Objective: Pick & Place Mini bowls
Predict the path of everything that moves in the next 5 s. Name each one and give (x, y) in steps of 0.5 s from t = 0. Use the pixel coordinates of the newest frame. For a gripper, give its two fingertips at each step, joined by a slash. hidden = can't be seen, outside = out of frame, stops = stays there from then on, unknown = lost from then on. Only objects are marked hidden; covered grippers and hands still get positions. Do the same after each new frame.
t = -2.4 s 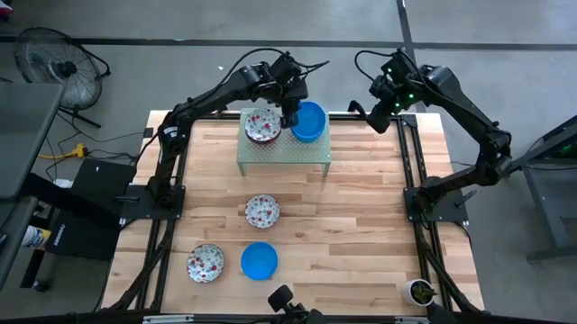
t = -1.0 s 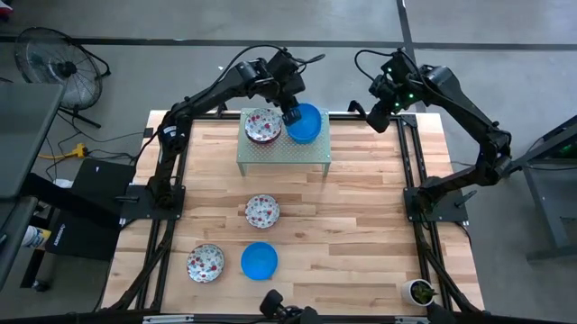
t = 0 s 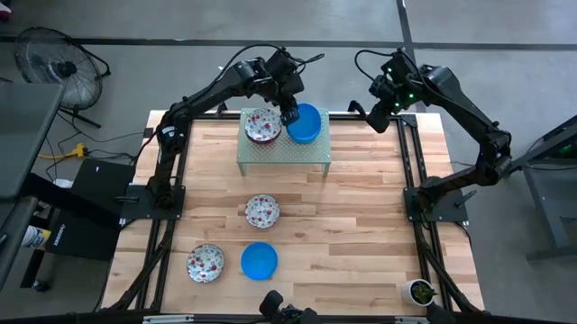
robot's left gripper: (295, 101)/(298, 107) (294, 104)/(294, 106) (296, 103)/(296, 103) (301, 101)/(301, 101) (296, 102)/(296, 102) (299, 107)/(299, 107) (299, 104)/(301, 109) (301, 97)/(303, 105) (272, 106)/(274, 115) (250, 123)/(253, 133) (252, 175)/(255, 184)

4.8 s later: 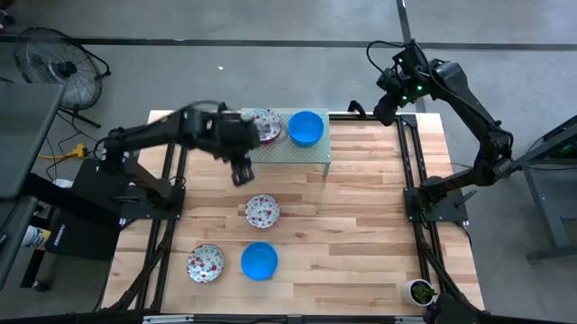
robot's left gripper: (247, 152)/(250, 162) (251, 202)/(254, 210) (243, 225)/(246, 234) (235, 228)/(238, 236) (232, 223)/(236, 232) (230, 218)/(234, 226) stops
robot's right gripper: (374, 109)/(379, 102) (380, 112)/(385, 106) (389, 131)/(394, 125) (357, 176)/(361, 171) (329, 204)/(333, 198) (302, 209)/(307, 205) (279, 211)/(285, 206) (276, 209)/(282, 205) (276, 207)/(279, 204) (276, 206)/(276, 206) (280, 203)/(280, 203)

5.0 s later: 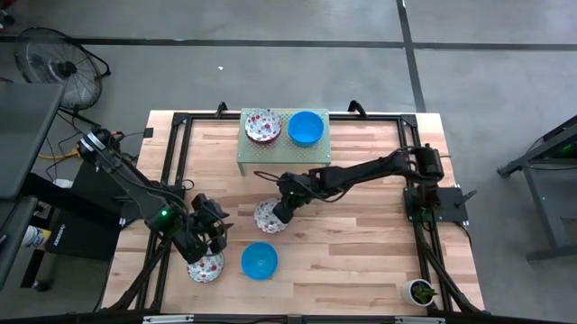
floral patterned bowl: (271, 216) (276, 202) (273, 171) (270, 140) (267, 115) (264, 119) (261, 121) stops
robot's left gripper: (230, 216)/(233, 224) (229, 207)/(233, 215) (229, 203)/(233, 211) (229, 201)/(233, 209) (229, 200)/(234, 208) (229, 201)/(234, 208) (229, 200)/(234, 208) (229, 202)/(233, 210) (229, 203)/(233, 211) (229, 203)/(233, 211) (227, 214)/(230, 222)
robot's right gripper: (280, 203)/(280, 203) (284, 190)/(284, 190) (287, 125)/(287, 125) (280, 110)/(280, 110) (281, 107)/(281, 107) (277, 111)/(277, 111) (274, 114)/(274, 114) (271, 114)/(273, 113) (269, 116)/(274, 113) (272, 110)/(277, 108) (292, 119)/(296, 113)

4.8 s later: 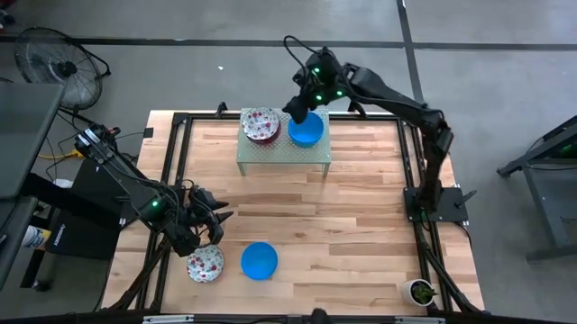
blue bowl: (259, 261) (259, 261) (259, 261) (259, 261) (259, 261) (261, 262) (266, 260) (294, 226) (310, 174) (313, 140) (315, 130)
robot's left gripper: (229, 204)/(233, 212) (231, 221)/(233, 230) (248, 234)/(250, 243) (247, 244)/(249, 253) (245, 246)/(248, 254) (247, 252)/(250, 259) (253, 254)/(253, 254) (286, 220)/(287, 220) (297, 152)/(297, 152) (299, 121)/(299, 121) (304, 116)/(304, 116)
robot's right gripper: (281, 110)/(286, 106) (315, 135)/(319, 127) (337, 159)/(340, 151) (349, 198)/(354, 190) (358, 208)/(361, 200) (358, 207)/(360, 198) (360, 209)/(361, 199) (357, 193)/(359, 184) (349, 185)/(350, 174) (339, 155)/(344, 145) (327, 141)/(333, 132)

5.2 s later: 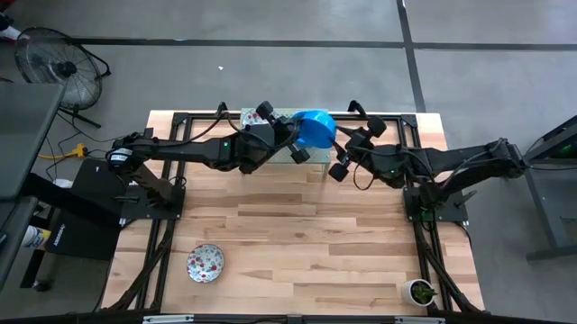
blue bowl: (316, 129) (319, 128) (320, 137) (318, 144) (321, 125) (315, 121) (307, 121) (305, 123) stops
robot's left gripper: (305, 117)/(305, 117) (307, 120)/(307, 120) (309, 122)/(312, 128) (296, 108)/(302, 122) (262, 110)/(267, 124) (245, 122)/(251, 135) (226, 128)/(233, 140) (221, 131)/(228, 142) stops
robot's right gripper: (327, 135)/(334, 127) (331, 127)/(334, 124) (333, 126)/(333, 126) (328, 129)/(328, 129) (333, 110)/(333, 110) (320, 107)/(320, 107) (315, 110)/(315, 110) (317, 117)/(317, 117) (316, 117)/(317, 117) (318, 116)/(323, 113) (327, 106)/(332, 103)

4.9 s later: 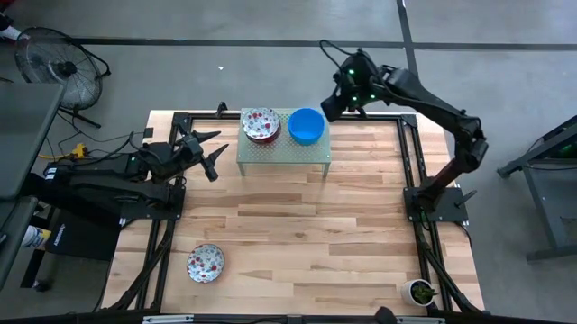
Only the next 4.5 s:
floral patterned bowl: (206, 264) (206, 264) (206, 264) (206, 264) (206, 264) (206, 264) (208, 265) (212, 265) (218, 264) (232, 255)
robot's left gripper: (221, 131)/(228, 143) (226, 145)/(231, 156) (224, 177)/(225, 188) (217, 203)/(215, 213) (207, 234)/(206, 245) (206, 243)/(206, 254) (205, 247)/(205, 251) (205, 250)/(205, 250) (215, 250)/(215, 250) (226, 243)/(226, 243)
robot's right gripper: (325, 107)/(330, 104) (336, 116)/(341, 111) (342, 128)/(347, 122) (352, 137)/(357, 131) (363, 149)/(367, 143) (366, 152)/(370, 146) (366, 155)/(369, 148) (366, 155)/(369, 148) (368, 156)/(371, 149) (371, 157)/(374, 150)

